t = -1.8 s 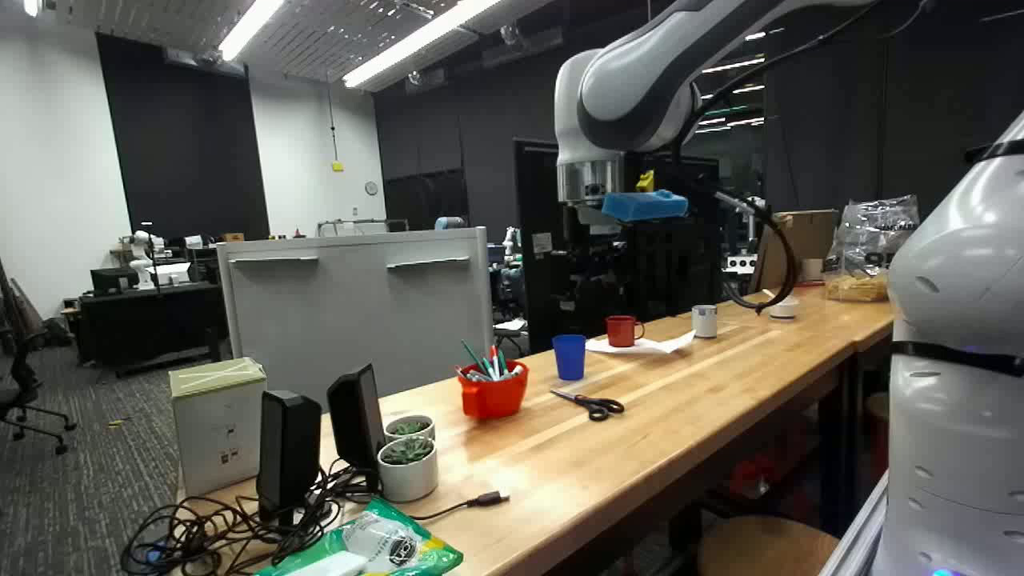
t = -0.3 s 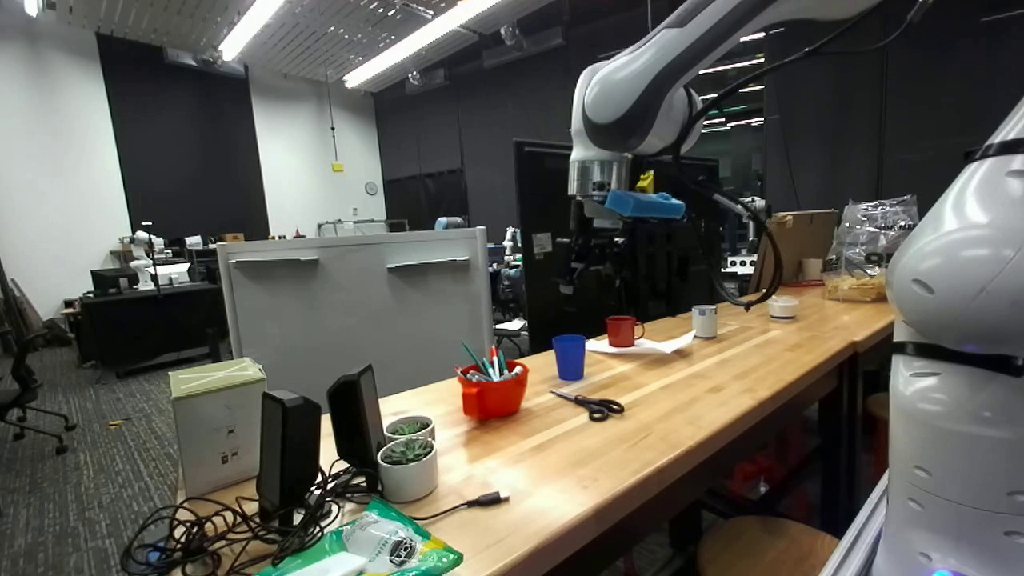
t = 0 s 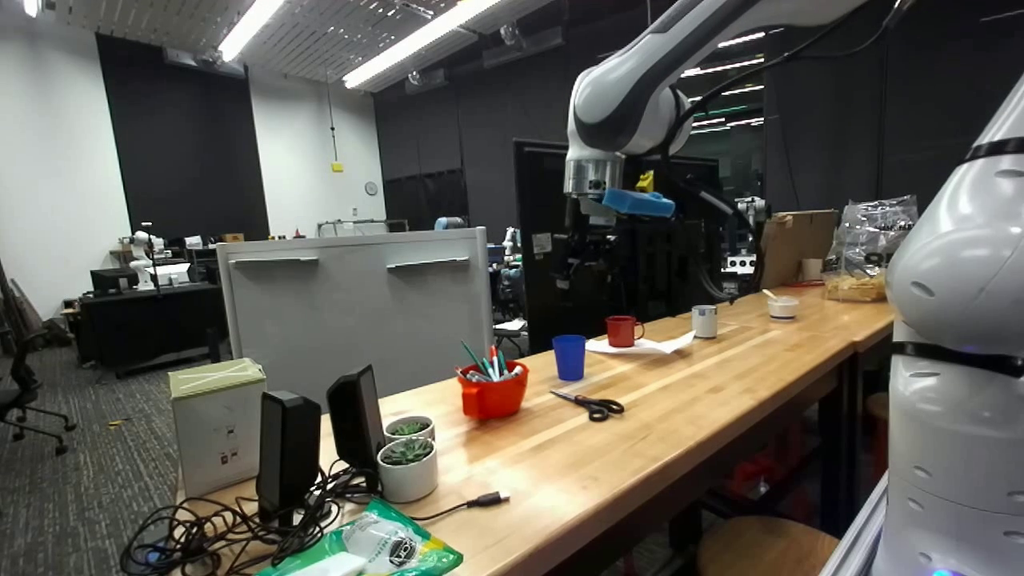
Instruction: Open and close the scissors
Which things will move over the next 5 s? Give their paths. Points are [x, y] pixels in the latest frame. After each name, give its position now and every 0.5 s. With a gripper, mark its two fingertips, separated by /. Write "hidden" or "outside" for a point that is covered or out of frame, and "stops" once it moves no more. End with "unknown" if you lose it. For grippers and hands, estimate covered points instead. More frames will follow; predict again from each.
gripper: [598, 300]/[566, 306] [598, 304]/[567, 310] [622, 329]/[594, 342] [627, 351]/[603, 368] [622, 367]/[598, 384] [623, 373]/[597, 390] [623, 381]/[596, 398] [622, 392]/[602, 405] [621, 398]/[604, 410] stops

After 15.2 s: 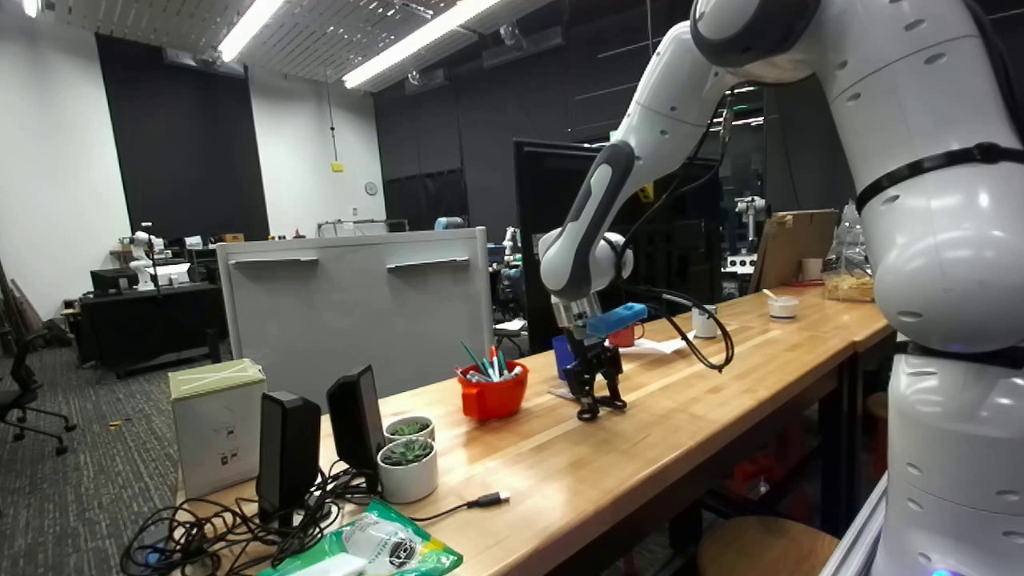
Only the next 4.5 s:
gripper: [615, 401]/[596, 414] [618, 399]/[594, 415] [612, 401]/[596, 412] [605, 405]/[600, 408] [605, 404]/[600, 408] [605, 401]/[591, 410] [606, 388]/[584, 402] [601, 356]/[577, 368] [609, 322]/[586, 333] [623, 293]/[602, 302]

